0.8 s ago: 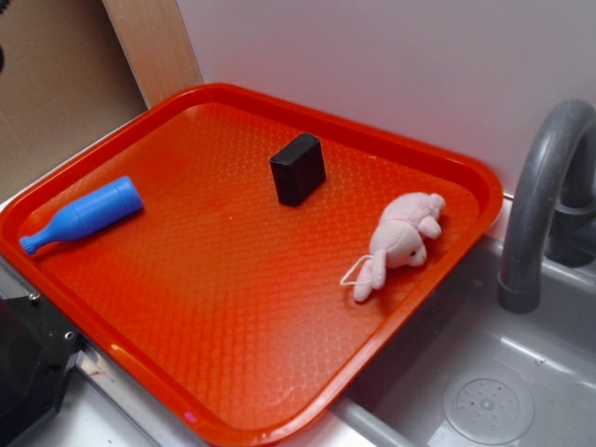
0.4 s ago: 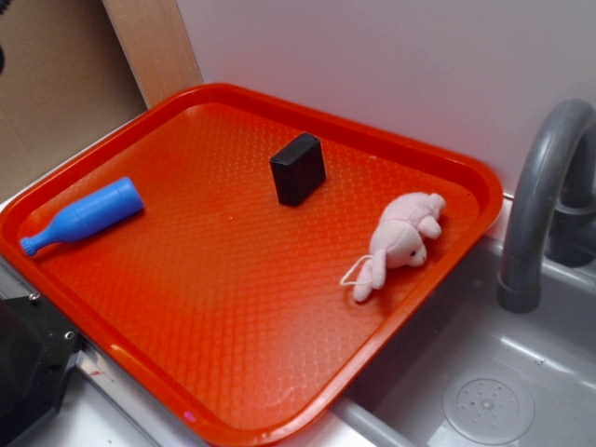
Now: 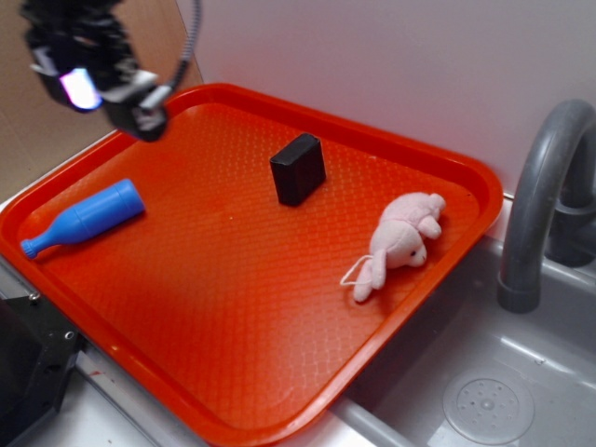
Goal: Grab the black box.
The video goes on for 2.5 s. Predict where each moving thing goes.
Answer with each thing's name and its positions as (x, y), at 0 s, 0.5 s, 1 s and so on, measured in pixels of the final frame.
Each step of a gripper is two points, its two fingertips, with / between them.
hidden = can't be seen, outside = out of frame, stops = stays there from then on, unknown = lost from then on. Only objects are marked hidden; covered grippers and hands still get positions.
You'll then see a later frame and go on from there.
black box: (298, 169) (298, 169) (304, 165) (309, 158) (274, 158) (142, 79)
robot's right gripper: (91, 107)/(141, 128) (238, 142)/(297, 153) (284, 152)/(339, 165) (298, 164)/(350, 180) (261, 151)/(308, 167) (99, 61)/(151, 76)

